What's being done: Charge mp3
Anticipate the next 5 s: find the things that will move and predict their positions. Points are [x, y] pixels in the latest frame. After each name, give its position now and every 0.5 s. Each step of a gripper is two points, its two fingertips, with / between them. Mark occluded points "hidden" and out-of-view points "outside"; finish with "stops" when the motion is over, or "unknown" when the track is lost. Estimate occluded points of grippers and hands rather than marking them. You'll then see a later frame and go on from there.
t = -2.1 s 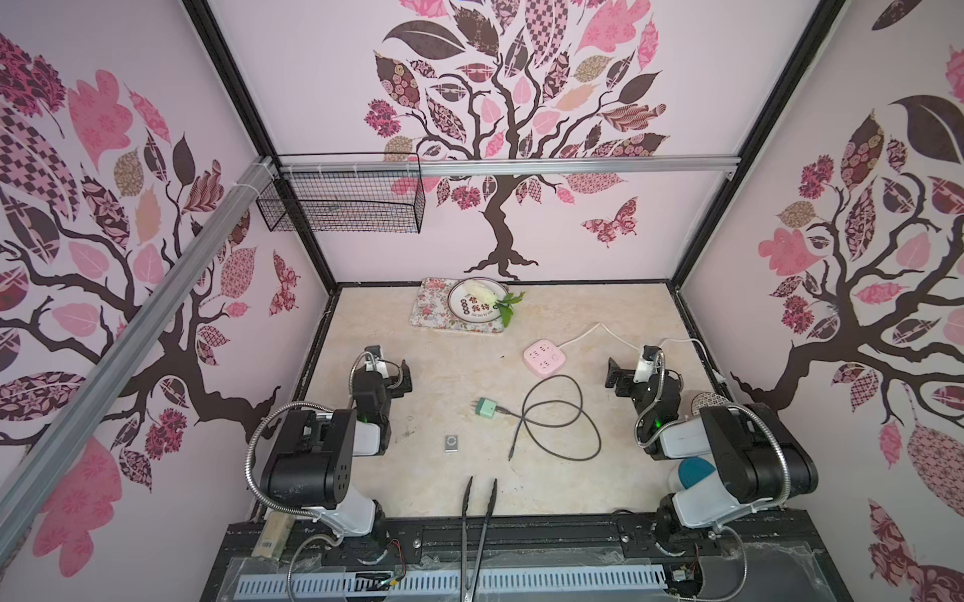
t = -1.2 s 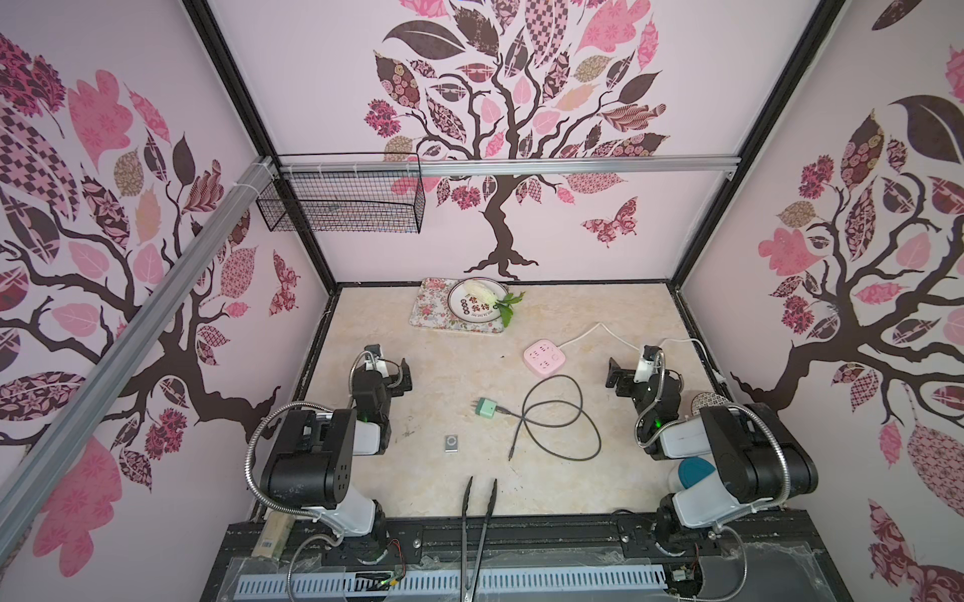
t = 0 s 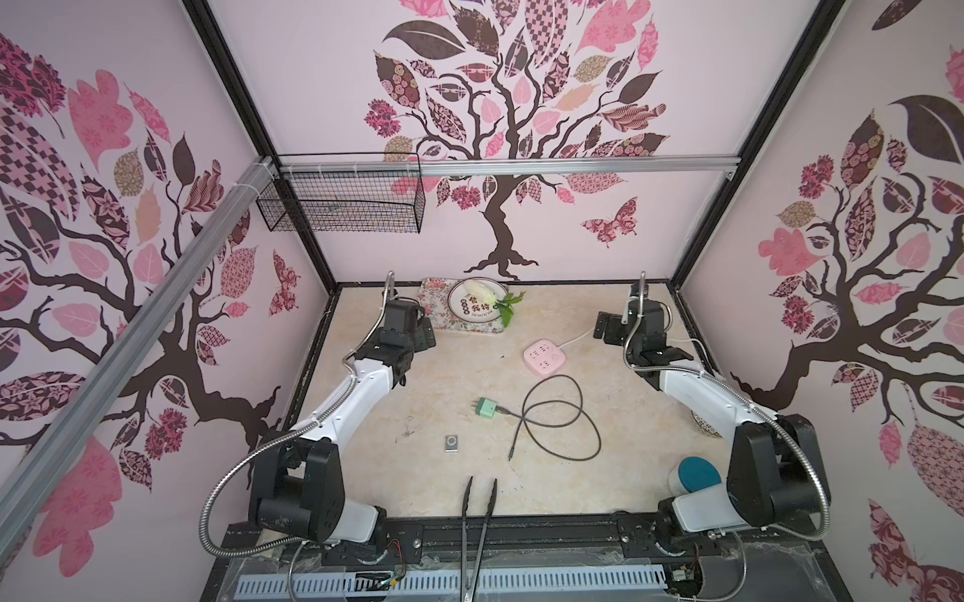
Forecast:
green charger plug: [485, 408] [485, 408] [485, 408] [487, 410] [491, 408] [500, 395] [511, 372] [517, 371] [521, 372] stops
robot's left gripper: [389, 336]/[425, 327] [460, 393]/[492, 381] [470, 416]/[495, 395] [476, 419]/[491, 404] [481, 418]/[492, 406] [493, 395]/[503, 384] [506, 373]/[516, 362] [515, 372]/[524, 362] stops
robot's right gripper: [599, 314]/[635, 317] [553, 358]/[583, 361] [544, 374]/[571, 377] [537, 382]/[562, 380] [537, 390]/[560, 387] [523, 397]/[538, 392] [517, 383]/[532, 378] [516, 374]/[527, 371] stops

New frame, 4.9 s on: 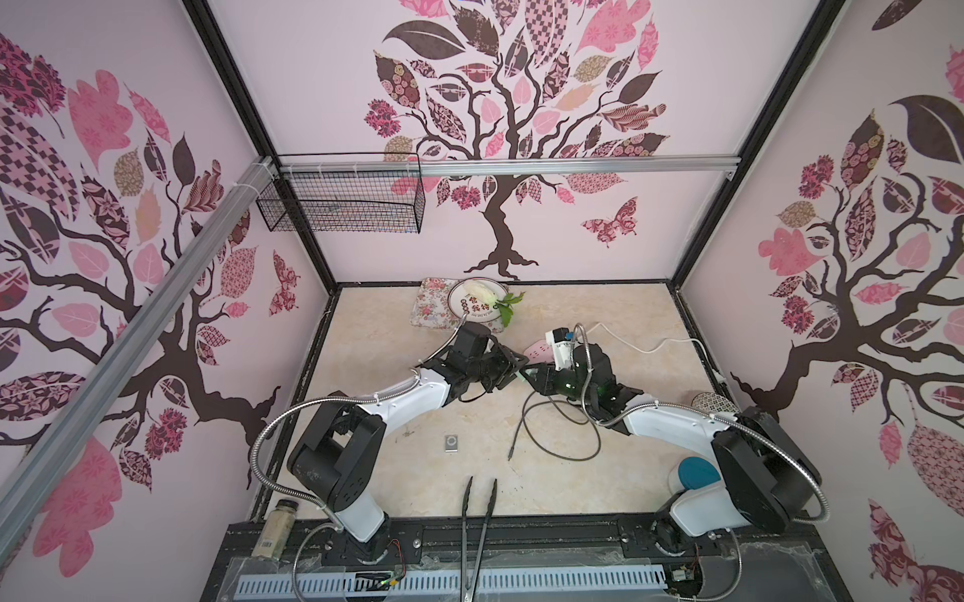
green charger plug: [524, 370] [528, 349] [542, 329] [542, 344] [541, 349] [535, 353] [525, 353] [526, 345] stops
robot's left gripper: [519, 371]/[527, 361] [488, 362]/[500, 346] [443, 335]/[462, 326] [435, 348]/[455, 342] [480, 346]/[492, 341] [502, 342]/[512, 334] [514, 335]/[518, 332] [514, 340]/[516, 339] [517, 351]/[521, 350] [521, 341]/[522, 341] [522, 341]/[522, 341]
robot's right gripper: [519, 368]/[525, 367] [521, 350]/[529, 348] [540, 331]/[548, 328] [543, 350]/[549, 345] [549, 348]/[555, 343] [531, 355]/[535, 350] [522, 353]/[523, 347] [528, 341]/[528, 336] stops

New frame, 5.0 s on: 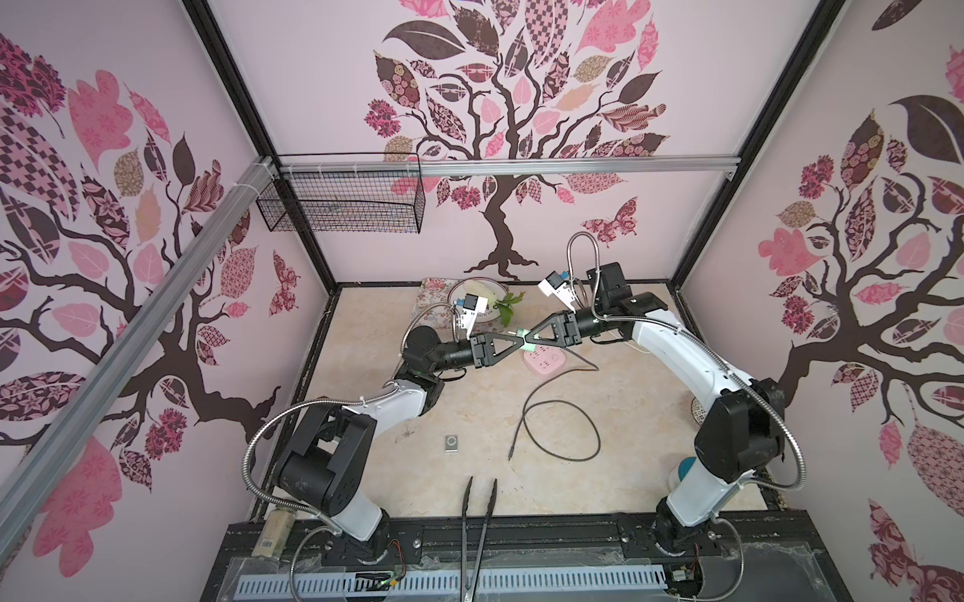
green charger plug: [527, 340] [518, 325] [529, 319] [530, 319] [535, 319] [538, 318] [538, 326] [544, 341] [544, 348] stops
robot's left gripper: [522, 341]/[522, 341] [513, 328]/[514, 327] [522, 321]/[523, 321] [523, 321]/[524, 321] [528, 323]/[529, 323] [533, 324]/[534, 324] [518, 318]/[520, 313] [474, 320]/[484, 313] [474, 340]/[485, 334] stops
robot's right gripper: [527, 340]/[526, 338] [543, 315]/[554, 302] [537, 361]/[547, 359] [537, 336]/[543, 331] [537, 326]/[540, 323] [537, 325]/[539, 323] [535, 325]/[539, 323] [547, 329]/[555, 327] [537, 344]/[544, 340] stops

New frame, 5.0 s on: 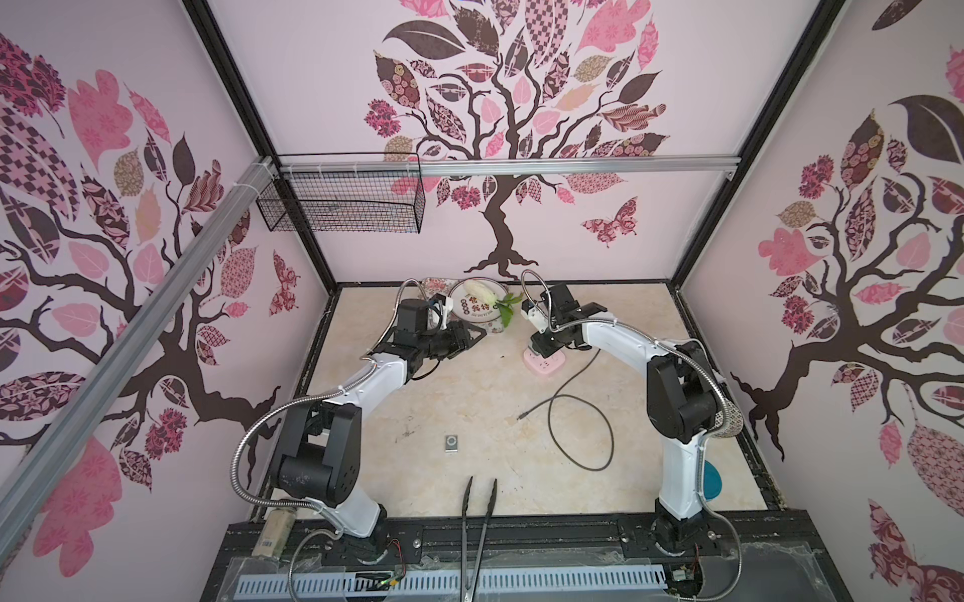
robot's left gripper: [474, 339]/[485, 332] [473, 337]/[484, 330] [473, 336]/[484, 330] [472, 334]/[483, 328] [465, 338]/[478, 332] [458, 350]/[475, 345] [441, 390]/[463, 385] [440, 439]/[463, 436] [442, 449]/[464, 446] [448, 450]/[459, 449] [461, 439]/[470, 439]
robot's right gripper: [533, 345]/[539, 339] [534, 346]/[540, 340] [533, 348]/[540, 343] [536, 348]/[542, 343] [534, 353]/[541, 347] [531, 353]/[540, 346] [527, 363]/[546, 352] [521, 378]/[535, 374] [504, 393]/[514, 390] [502, 398]/[511, 397] [498, 411]/[505, 410]

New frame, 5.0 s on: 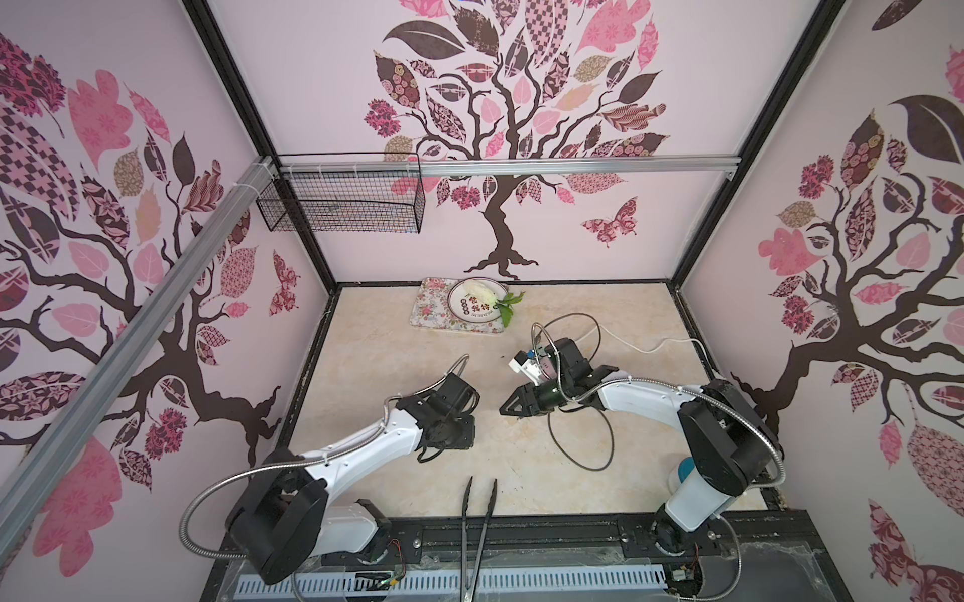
robot's left gripper: [461, 439]/[470, 439] [477, 435]/[486, 437] [483, 431]/[492, 434] [482, 429]/[491, 432] [483, 430]/[491, 434] [472, 410]/[492, 413] [488, 383]/[495, 383] [496, 380]/[498, 381] stops
robot's right gripper: [498, 411]/[505, 410] [493, 413]/[499, 412] [487, 419]/[492, 418] [486, 420]/[490, 419] [486, 420]/[488, 420] [493, 412]/[495, 411] [507, 381]/[508, 380] stops

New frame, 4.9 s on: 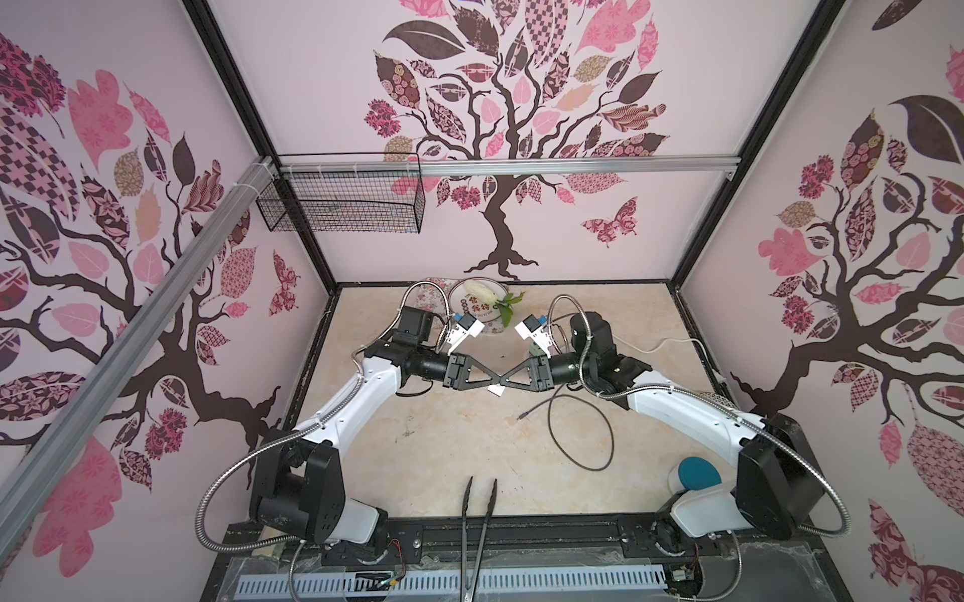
small silver mp3 player: [497, 387] [497, 385] [501, 383] [501, 384] [498, 386] [496, 387] [496, 385] [494, 383] [492, 380] [491, 376] [492, 364]
robot's right gripper: [500, 381]/[500, 381] [501, 380]/[501, 379] [502, 380]/[502, 379] [503, 380]/[503, 379] [538, 352]/[546, 351] [532, 405]/[546, 406] [521, 407]/[533, 413] [522, 408]/[529, 412] [522, 413]/[531, 419] [527, 419]/[528, 419] [533, 393]/[534, 394]

